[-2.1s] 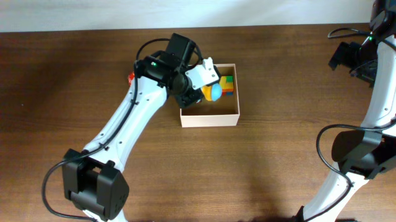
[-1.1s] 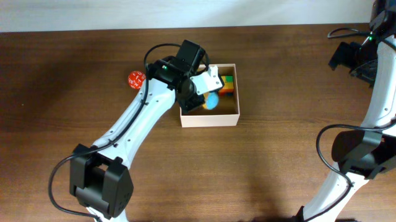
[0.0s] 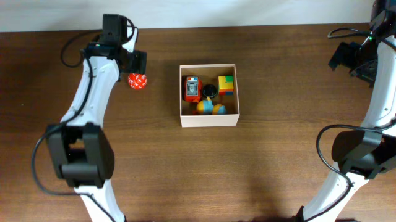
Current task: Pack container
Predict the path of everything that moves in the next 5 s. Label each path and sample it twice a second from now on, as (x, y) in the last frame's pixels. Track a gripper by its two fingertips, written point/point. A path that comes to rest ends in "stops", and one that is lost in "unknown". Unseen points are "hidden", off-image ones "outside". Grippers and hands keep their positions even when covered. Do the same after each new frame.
red many-sided die: (137, 80) (137, 80) (138, 77) (148, 64) (190, 72) (212, 86) (222, 90) (227, 95) stops
robot's left gripper: (118, 60)/(142, 64) (131, 75)/(147, 78) (136, 77)/(142, 78) (142, 45)/(149, 46) (193, 65)/(198, 70) (214, 83)/(217, 88) (229, 84)/(231, 91) (229, 82)/(234, 95) (228, 77)/(236, 100) (213, 75)/(224, 98) (207, 61)/(220, 86)

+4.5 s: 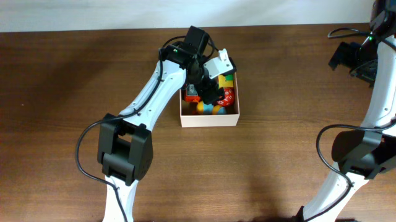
robot's left gripper: (213, 75)/(224, 98) (207, 61)/(220, 86) (126, 36)/(157, 65) (122, 118)/(151, 135) (124, 133)/(151, 148) (114, 135)/(143, 147) (110, 135)/(140, 146) stops
robot's right gripper: (334, 69)/(367, 84) (334, 69)/(367, 84) (334, 69)/(367, 84) (334, 69)/(367, 84) (334, 69)/(367, 84) (334, 69)/(367, 84) (334, 69)/(367, 84) (334, 69)/(367, 84) (322, 63)/(357, 77) (309, 58)/(353, 67) (301, 99)/(337, 104)

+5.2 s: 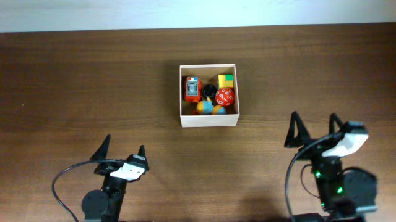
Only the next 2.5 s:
robot's right gripper: (294, 113)/(327, 115) (286, 131)/(317, 131) (275, 136)/(305, 134) stops

